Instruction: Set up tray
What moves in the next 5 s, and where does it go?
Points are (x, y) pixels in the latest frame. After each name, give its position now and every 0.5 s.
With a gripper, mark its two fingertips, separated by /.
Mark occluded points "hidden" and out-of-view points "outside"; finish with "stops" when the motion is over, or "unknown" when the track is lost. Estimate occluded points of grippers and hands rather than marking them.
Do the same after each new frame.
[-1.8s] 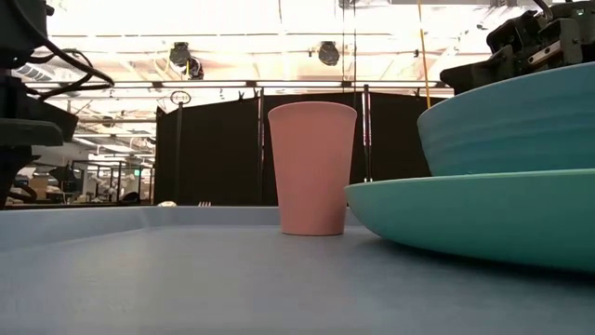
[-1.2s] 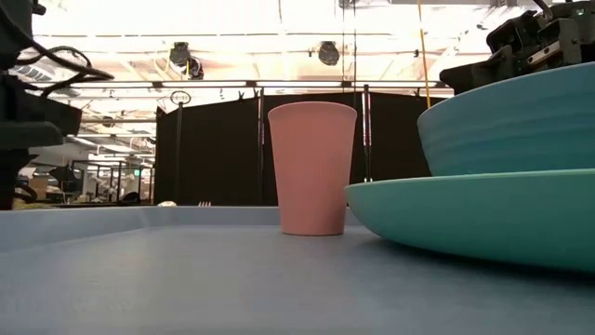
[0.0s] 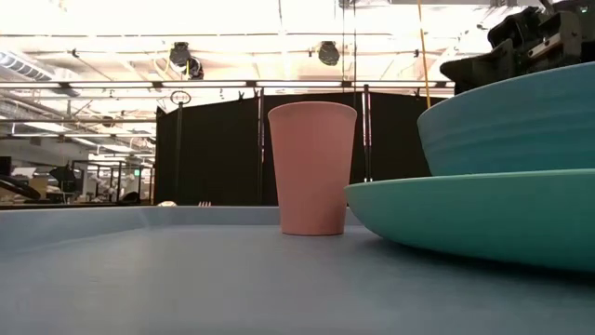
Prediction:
yellow cloth napkin: hidden (98, 188) (103, 217) (109, 247) (116, 260) stops
fork with orange handle: (188, 210) (188, 210) hidden hidden (188, 210) (188, 210) (188, 210) (188, 210) (188, 210) (193, 211) (202, 182)
robot's left gripper: outside (161, 52)/(162, 49) (161, 165)/(163, 164) (146, 194)/(156, 186) (159, 130)/(168, 119) (170, 132)/(178, 134) (204, 189)/(205, 189) (200, 186)/(214, 183) (186, 220)/(203, 221) (192, 225)/(201, 226) (209, 205)/(211, 205)
robot's right gripper: (443, 78)/(443, 78) (445, 66)/(445, 66) (445, 62)/(445, 62) (445, 63)/(445, 63) (445, 64)/(445, 64) (445, 63)/(445, 63) (444, 65)/(444, 65) (441, 80)/(441, 80) stops

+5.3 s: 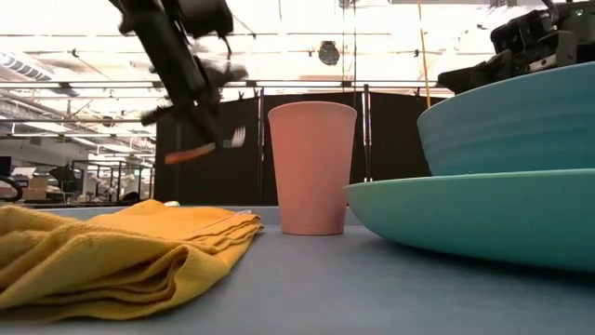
fork with orange handle: (205, 149) (173, 104) (140, 118) (161, 190) (152, 221) (148, 232) stops
robot's left gripper: (222, 151)/(223, 151) (199, 95)/(201, 93) (222, 105)/(224, 104) (217, 183)/(220, 182) (191, 202)/(194, 201) (176, 241)/(194, 238) (149, 198)/(195, 190) (127, 66)/(151, 64) (149, 157)/(164, 164) (156, 198)/(175, 205) (142, 223)/(163, 229)
robot's right gripper: (441, 89)/(441, 89) (441, 80)/(441, 80) (441, 81)/(441, 81) (442, 77)/(442, 77) (442, 78)/(442, 78) (442, 79)/(442, 79) (442, 81)/(442, 81) (442, 81)/(442, 81) (441, 85)/(441, 85) (442, 74)/(442, 74) (441, 86)/(441, 86)

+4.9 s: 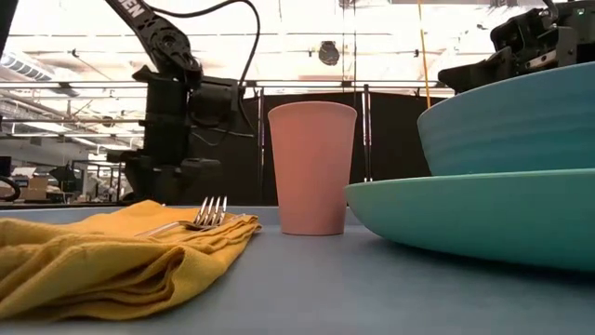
spoon with orange handle: (155, 209) (160, 209) (164, 209) (171, 205) (190, 185) (208, 165) (205, 101) (141, 121) (121, 178) (126, 198) (121, 208)
robot's left gripper: (144, 221)/(165, 227) (140, 225)/(159, 231) (151, 229)/(172, 232) (145, 229)/(159, 231) (151, 229)/(152, 229) (198, 197)/(199, 197) (237, 119)/(238, 118) (171, 78)/(173, 76) (163, 189)/(165, 189) (126, 198)/(128, 197) (112, 240)/(114, 240)

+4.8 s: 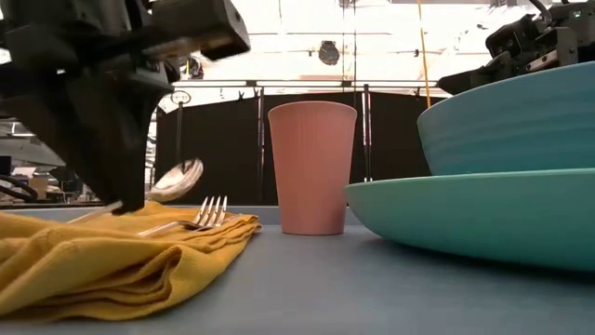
fork with orange handle: (149, 232) (149, 232) (149, 232) (152, 232) (163, 234) stops
spoon with orange handle: (119, 205) (124, 214) (128, 223) (134, 226) (146, 225) (149, 224) (150, 225) stops
robot's left gripper: (125, 208)/(127, 208) (109, 244)/(127, 241) (116, 243)/(139, 239) (122, 244)/(144, 240) (151, 238)/(155, 237) (158, 233)/(162, 232) (152, 233)/(172, 228) (135, 160)/(153, 154) (120, 110)/(129, 113) (134, 196)/(159, 204) (106, 225)/(135, 234)

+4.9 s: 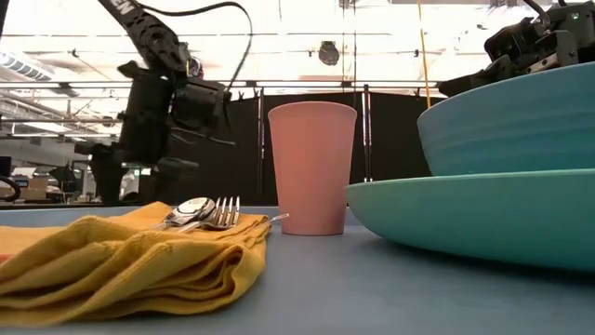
spoon with orange handle: (152, 228) (152, 228) (152, 228) (152, 228) (152, 228) (152, 228) (152, 228) (152, 228) (155, 228) (164, 227) (173, 226)
knife with cream handle: hidden hidden hidden (153, 119) (73, 121) (68, 191) (65, 217) (62, 231) (66, 239) (81, 235) (96, 232)
robot's left gripper: (108, 218)/(138, 228) (119, 231)/(135, 235) (141, 218)/(147, 219) (161, 134)/(171, 128) (86, 139)/(106, 132) (24, 222)/(52, 218) (10, 226)/(85, 215) (26, 222)/(82, 218) (64, 228)/(103, 226) (32, 253)/(85, 254) (48, 269)/(69, 270)

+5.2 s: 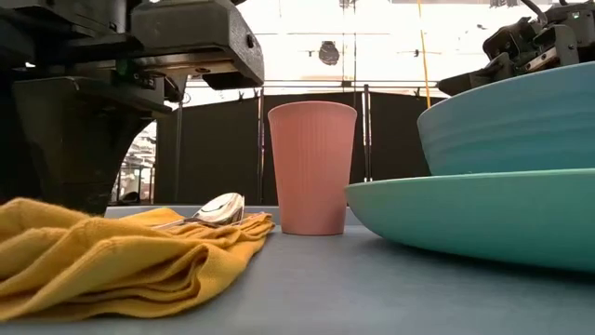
spoon with orange handle: (177, 225) (175, 225) (165, 226) stops
robot's left gripper: (57, 268)/(79, 269) (58, 269)/(87, 269) (31, 216)/(100, 217) (214, 81)/(233, 70) (341, 21)/(341, 21) (226, 63)/(226, 63) (157, 75)/(157, 75) (163, 99)/(163, 99) (142, 79)/(142, 79) (144, 79)/(144, 79) (145, 85)/(144, 85)
robot's right gripper: (442, 96)/(442, 96) (441, 96)/(441, 96) (441, 96)/(441, 96) (446, 87)/(446, 87) (448, 91)/(448, 91) (441, 100)/(441, 100) (444, 87)/(444, 87) (447, 69)/(447, 69) (470, 73)/(470, 73) (476, 83)/(476, 83) (475, 72)/(475, 72)

